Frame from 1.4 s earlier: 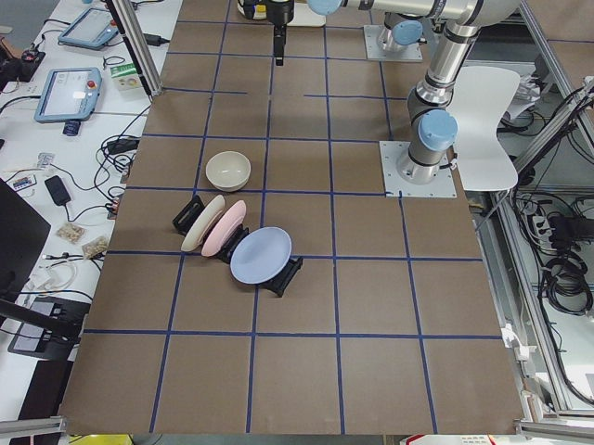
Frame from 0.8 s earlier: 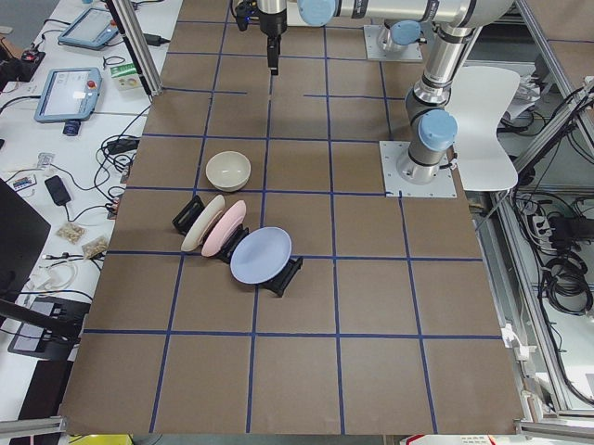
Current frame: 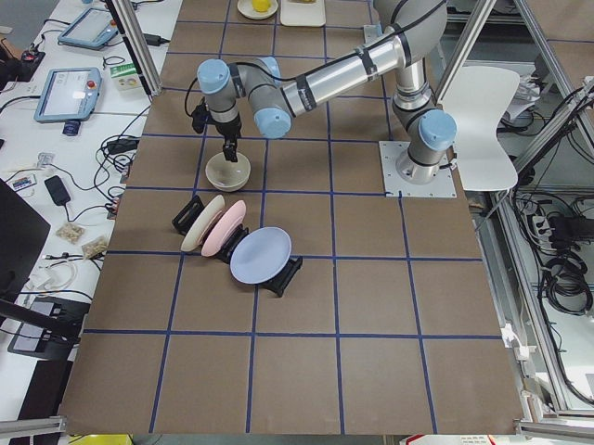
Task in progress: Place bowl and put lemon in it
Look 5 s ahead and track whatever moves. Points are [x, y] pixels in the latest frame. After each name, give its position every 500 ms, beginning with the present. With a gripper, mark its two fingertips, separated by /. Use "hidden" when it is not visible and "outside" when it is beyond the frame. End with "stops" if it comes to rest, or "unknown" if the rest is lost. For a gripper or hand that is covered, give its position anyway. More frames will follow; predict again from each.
cream bowl: [228, 172] [228, 172] [228, 172] [228, 172] [229, 168] [231, 146] [234, 120] [242, 101] [255, 87] stops
yellow lemon: [261, 5] [261, 5] [261, 5] [261, 5] [261, 5] hidden hidden hidden hidden hidden [259, 19]
right gripper: [231, 162]/[233, 157] [230, 173]/[231, 167] [228, 184]/[229, 177] [227, 195]/[227, 187] [226, 190]/[227, 186] [229, 167]/[230, 163] [232, 139]/[233, 136] [240, 119]/[241, 115] [252, 103]/[253, 99] [252, 101]/[253, 96] [254, 98]/[255, 92]

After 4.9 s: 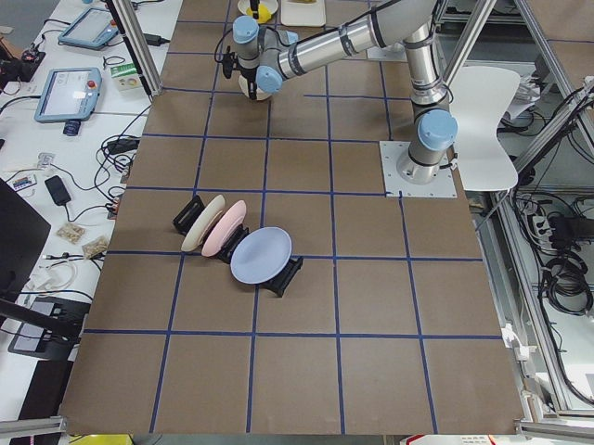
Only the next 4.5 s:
yellow lemon: [259, 13] [258, 35] [258, 57] [257, 79] [257, 83] stops
right gripper: [252, 100]/[253, 95] [258, 92]/[259, 86] [263, 84]/[264, 78] [269, 76]/[269, 70] stops
left gripper: [255, 18]/[258, 10] [254, 39]/[257, 32] [253, 61]/[256, 53] [253, 83]/[255, 75] [251, 76]/[254, 68] [251, 70]/[253, 61] outside outside outside outside

